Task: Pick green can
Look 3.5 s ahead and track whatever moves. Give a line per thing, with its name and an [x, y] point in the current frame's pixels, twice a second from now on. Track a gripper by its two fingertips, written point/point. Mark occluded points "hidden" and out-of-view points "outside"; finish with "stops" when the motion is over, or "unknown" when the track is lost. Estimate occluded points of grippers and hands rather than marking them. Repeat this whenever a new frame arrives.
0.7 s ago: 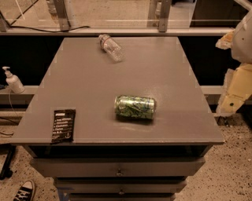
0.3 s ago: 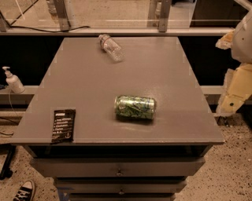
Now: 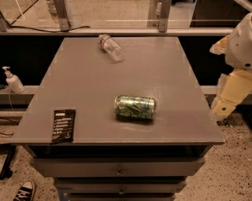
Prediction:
robot gripper: [214, 118]/[211, 50] [181, 126]/[187, 65] [152, 132]/[162, 75] [132, 137]/[142, 80] [125, 141]/[131, 83] [126, 132]/[129, 88] [126, 123]/[127, 92] [127, 117]/[126, 95]

